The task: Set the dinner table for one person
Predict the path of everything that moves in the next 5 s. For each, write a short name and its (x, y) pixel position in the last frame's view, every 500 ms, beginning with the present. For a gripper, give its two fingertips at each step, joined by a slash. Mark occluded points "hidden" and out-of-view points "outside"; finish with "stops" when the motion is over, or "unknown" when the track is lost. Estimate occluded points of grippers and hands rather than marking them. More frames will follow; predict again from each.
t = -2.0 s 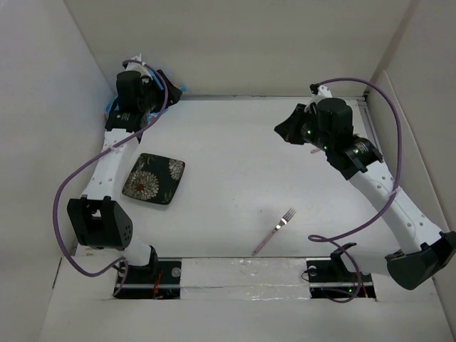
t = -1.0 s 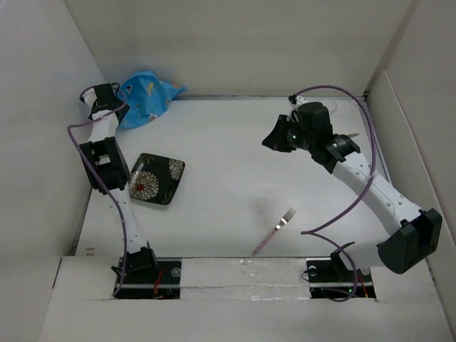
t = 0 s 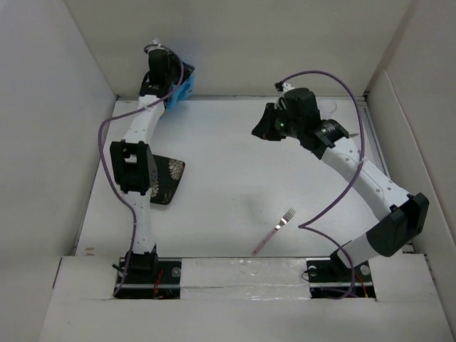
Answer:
blue patterned placemat: (176, 88) (245, 117) (254, 165) (252, 164) (254, 164) (247, 153) (248, 158) (249, 160) (248, 160) (249, 159) (249, 156)
robot's left gripper: (190, 68)/(192, 67) (233, 77)/(234, 76) (228, 127)/(237, 124) (211, 135)/(221, 133) (214, 183)/(229, 181) (213, 145)/(215, 144) (193, 127)/(202, 126) (197, 166)/(199, 165) (206, 180)/(216, 179) (217, 176)/(226, 175) (215, 169)/(225, 169)
robot's right gripper: (253, 131)/(253, 131) (261, 129)/(275, 132) (277, 163)/(286, 165) (277, 178)/(289, 182) (281, 175)/(288, 178) (279, 173)/(279, 173) (264, 173)/(274, 177) (293, 161)/(293, 161) (295, 162)/(295, 162) (288, 165)/(288, 165) (285, 167)/(285, 167)

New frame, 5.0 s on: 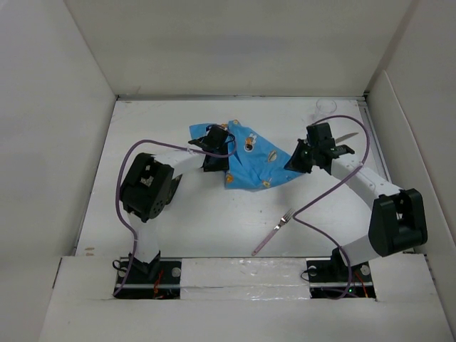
blue patterned placemat: (249, 156) (249, 154) (247, 155) (248, 156) (248, 156) (248, 156) (248, 155) (246, 152) (243, 152) (238, 151) (236, 155)
robot's left gripper: (215, 169)/(225, 169) (219, 164)/(221, 164) (209, 165)/(211, 165) (195, 153)/(197, 153) (194, 165)/(203, 164) (198, 173)/(210, 173) (206, 168)/(208, 168) (196, 152)/(198, 152) (191, 151)/(193, 150) (186, 146)/(188, 146) (184, 151)/(186, 151)
robot's right gripper: (284, 167)/(284, 167) (279, 170)/(279, 170) (288, 163)/(298, 169) (300, 169)/(310, 176) (307, 159)/(314, 165) (306, 160)/(311, 165) (307, 164)/(307, 164) (309, 150)/(309, 150) (301, 152)/(310, 158) (298, 165)/(306, 169) (295, 179)/(302, 182)

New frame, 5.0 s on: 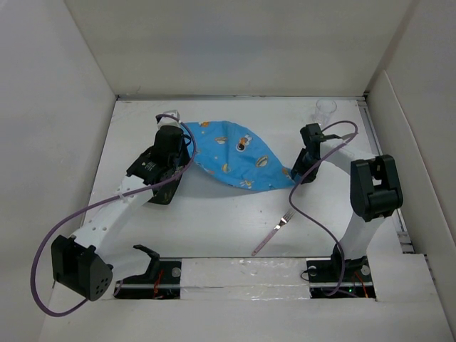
blue patterned placemat: (236, 155) (236, 155) (235, 155) (236, 155) (244, 149) (244, 134) (248, 119) (250, 78) (246, 122) (245, 140) (242, 148)
robot's left gripper: (184, 152)/(186, 151) (182, 150)/(185, 150) (182, 146)/(184, 146) (182, 145)/(184, 145) (180, 130)/(182, 130) (167, 79)/(170, 78) (177, 79)/(180, 78) (172, 51)/(174, 50) (183, 153)/(185, 152) (187, 176)/(189, 175) (179, 186)/(180, 186)
robot's right gripper: (295, 179)/(302, 182) (299, 179)/(299, 179) (293, 175)/(302, 179) (296, 177)/(296, 177) (305, 152)/(305, 152) (329, 89)/(329, 89) (325, 75)/(325, 75) (333, 50)/(333, 50) (308, 147)/(308, 147) (307, 165)/(307, 165) (304, 175)/(304, 175)

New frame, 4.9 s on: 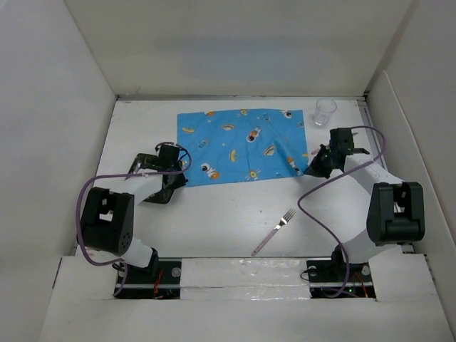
black floral square plate: (152, 178) (148, 178) (145, 177) (145, 177) (145, 177) (145, 177) (145, 177) (145, 177) (144, 176) (145, 180) (197, 137)
robot's left gripper: (181, 184)/(182, 184) (170, 188)/(172, 188) (170, 191)/(174, 189) (173, 166)/(178, 164) (163, 142)/(165, 140) (151, 171)/(158, 169) (154, 189)/(163, 188) (151, 193)/(161, 194) (150, 190)/(161, 191) (143, 189)/(154, 189) (147, 181)/(155, 178)
robot's right gripper: (305, 172)/(305, 172) (308, 185)/(308, 185) (309, 189)/(309, 189) (306, 166)/(310, 168) (226, 165)/(226, 165) (156, 195)/(164, 197) (153, 205)/(164, 209) (152, 200)/(160, 205) (160, 192)/(161, 194) (162, 193)/(162, 193) (226, 144)/(226, 144)

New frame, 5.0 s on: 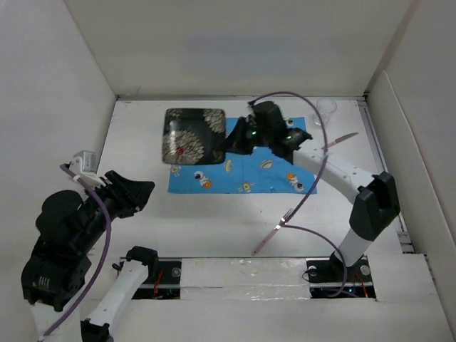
black floral square plate: (194, 136) (238, 143) (234, 145) (237, 148) (241, 151) stops
clear drinking glass: (324, 113) (324, 113) (324, 113) (324, 113) (324, 113) (324, 113) (324, 113) (317, 112) (295, 102) (293, 117) (292, 123)
robot's left gripper: (146, 182)/(154, 179) (167, 156)/(175, 152) (173, 155)/(182, 152) (177, 155)/(185, 152) (177, 156)/(186, 154) (180, 154)/(183, 154) (180, 157)/(184, 156) (183, 159)/(187, 158) stops
robot's right gripper: (219, 148)/(219, 148) (258, 151)/(258, 151) (253, 150)/(253, 150) (256, 155)/(256, 155) (258, 154)/(267, 159) (311, 121)/(311, 121) (336, 98)/(344, 104) (335, 116)/(335, 116) (308, 102)/(308, 102) (305, 117)/(305, 117) (301, 116)/(309, 119)

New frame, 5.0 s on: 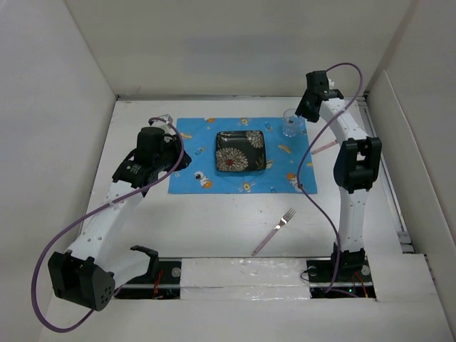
pink-handled knife: (335, 143) (335, 143) (335, 143) (335, 145) (319, 95) (283, 140) (276, 154) stops
pink-handled fork: (274, 232) (274, 232) (274, 232) (274, 232) (274, 232) (274, 232) (274, 232) (274, 232) (274, 232) (273, 226) (219, 155)
robot's left gripper: (186, 159)/(191, 159) (186, 161)/(191, 160) (186, 165)/(191, 164) (186, 165)/(191, 165) (185, 167)/(190, 167) (227, 185)/(239, 188) (243, 206)/(254, 212) (252, 221)/(262, 229) (265, 235)/(273, 246) (268, 235)/(270, 237) (222, 137)/(226, 138)
robot's right gripper: (301, 116)/(309, 119) (335, 124)/(336, 125) (322, 144)/(330, 149) (329, 149)/(329, 149) (321, 107)/(321, 107) (278, 154)/(278, 154) (277, 161)/(277, 161) (277, 161)/(281, 162) (300, 120)/(304, 121) (304, 127)/(308, 128) (314, 134)/(321, 137)

